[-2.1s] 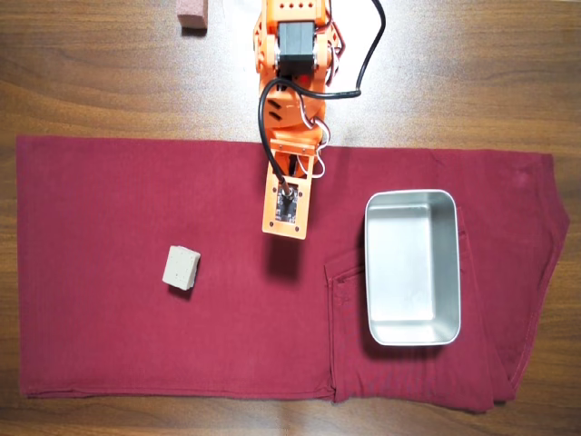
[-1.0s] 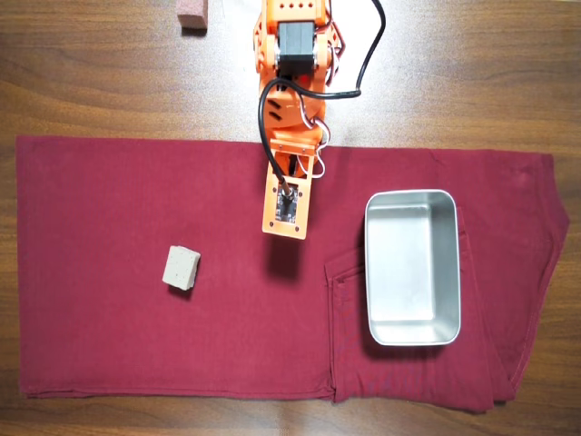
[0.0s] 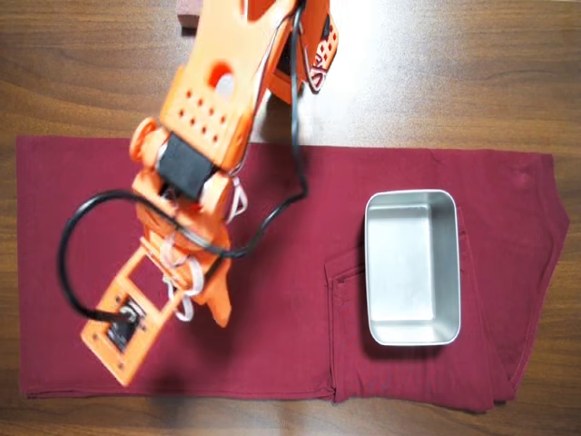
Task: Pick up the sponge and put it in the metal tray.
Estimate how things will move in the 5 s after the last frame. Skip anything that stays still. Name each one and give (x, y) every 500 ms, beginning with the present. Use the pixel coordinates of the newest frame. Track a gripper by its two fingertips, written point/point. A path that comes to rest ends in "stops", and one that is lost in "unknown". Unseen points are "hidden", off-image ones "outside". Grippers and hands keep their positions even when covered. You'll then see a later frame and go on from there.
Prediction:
grey sponge: hidden (182, 267) (181, 267) (211, 284) (343, 358) hidden (401, 231) stops
orange robot gripper: (166, 301)/(223, 326) (157, 265)/(207, 294) (162, 266)/(206, 296) (194, 283)/(224, 294) (339, 341)/(380, 335) (406, 260)/(453, 253) (398, 273)/(475, 263) (330, 316)/(351, 313) (294, 267)/(302, 266) (290, 231)/(298, 231) (289, 210)/(296, 210)

